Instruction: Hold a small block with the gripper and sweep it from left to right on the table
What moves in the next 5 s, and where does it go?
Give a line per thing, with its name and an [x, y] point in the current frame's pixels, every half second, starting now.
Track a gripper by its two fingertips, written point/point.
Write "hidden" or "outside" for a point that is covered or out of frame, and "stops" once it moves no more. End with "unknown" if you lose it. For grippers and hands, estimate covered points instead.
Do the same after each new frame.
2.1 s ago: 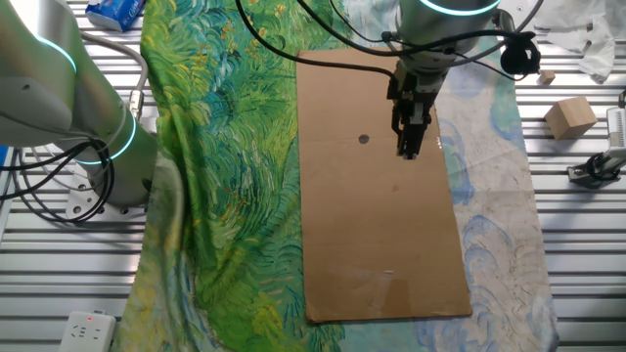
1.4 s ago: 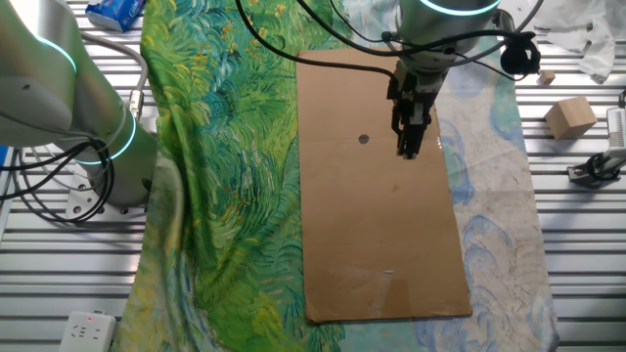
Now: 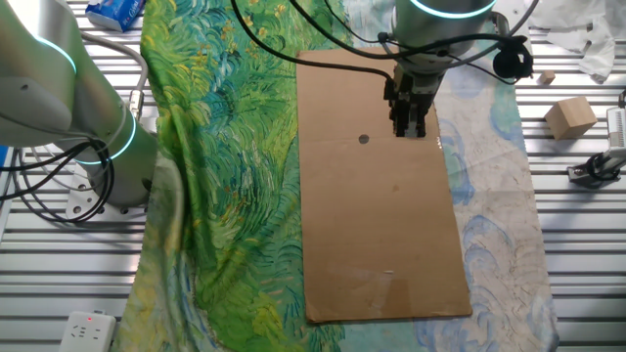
gripper: [398, 130]/[398, 130] [398, 131]/[398, 131] [412, 128]/[412, 128] [434, 120]/[434, 120] [445, 115]/[445, 115] [450, 116]/[450, 116] [446, 123]/[446, 123] [439, 124]/[439, 124] stops

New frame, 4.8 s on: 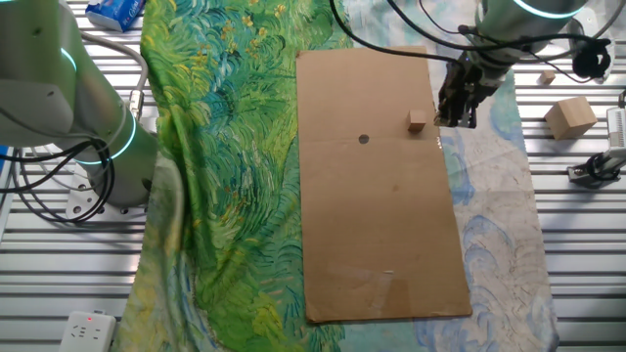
gripper: [438, 124]/[438, 124] [438, 124]/[438, 124] [438, 124]/[438, 124] [438, 124]/[438, 124] [439, 124]/[439, 124] [450, 122]/[450, 122] [455, 109]/[455, 109] [463, 96]/[463, 96] [457, 99]/[457, 99] [443, 113]/[443, 113] [441, 114]/[441, 114]

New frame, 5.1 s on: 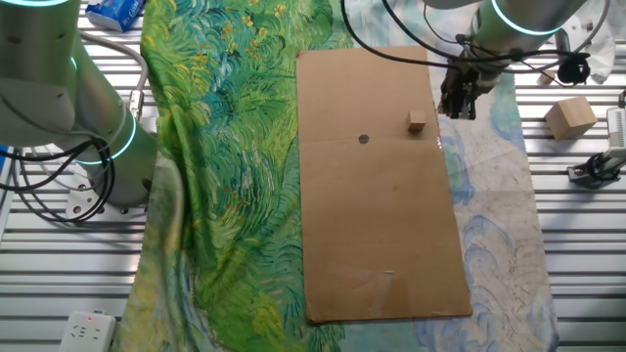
gripper: [441, 114]/[441, 114] [443, 112]/[443, 112] [443, 112]/[443, 112] [443, 112]/[443, 112] [442, 112]/[442, 112] [443, 112]/[443, 112] [435, 118]/[435, 118] [426, 116]/[426, 116] [424, 117]/[424, 117] [423, 116]/[424, 118] [421, 111]/[423, 127]

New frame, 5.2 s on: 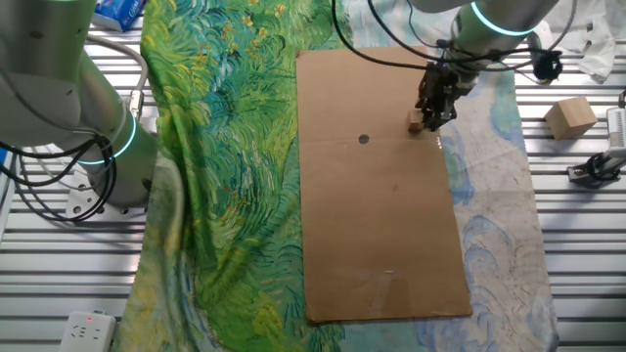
small wooden block: [416, 121] [414, 122] [413, 123] [411, 125] [405, 131] [399, 137] stops
gripper: [419, 112]/[421, 129] [415, 115]/[417, 130] [415, 117]/[416, 128] [405, 129]/[407, 140] [402, 136]/[404, 147] stops

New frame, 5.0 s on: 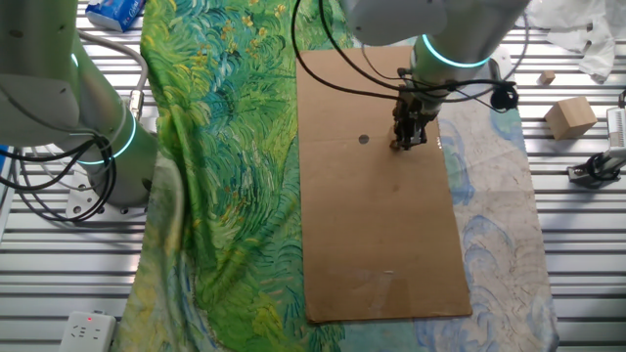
small wooden block: [397, 138] [397, 138] [397, 138] [397, 138] [397, 138] [397, 138] [396, 141] [389, 155] [383, 175] [381, 192] [381, 201]
brown cardboard sheet: [377, 186] [377, 186] [377, 186] [377, 186] [377, 186] [377, 186] [377, 186] [376, 188] [375, 192] [376, 194] [376, 198]
gripper: [398, 134]/[399, 145] [397, 134]/[398, 146] [399, 134]/[400, 145] [399, 134]/[399, 145] [399, 134]/[399, 145] [400, 134]/[399, 145] [399, 135]/[399, 146] [392, 149]/[392, 161] [381, 169]/[382, 181] [382, 190]/[384, 203] [381, 197]/[384, 210]

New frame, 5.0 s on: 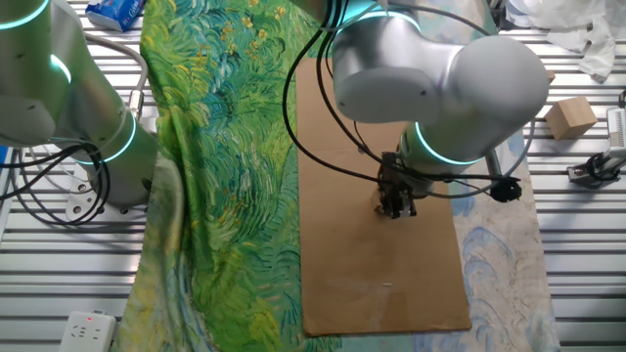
gripper: [381, 197]/[384, 210] [382, 197]/[384, 210] [381, 197]/[384, 210] [380, 197]/[384, 214] [381, 190]/[386, 218] [382, 176]/[392, 225] [384, 176]/[391, 223] [391, 184]/[395, 214] [398, 182]/[404, 210] [401, 173]/[409, 213] [404, 176]/[410, 212]

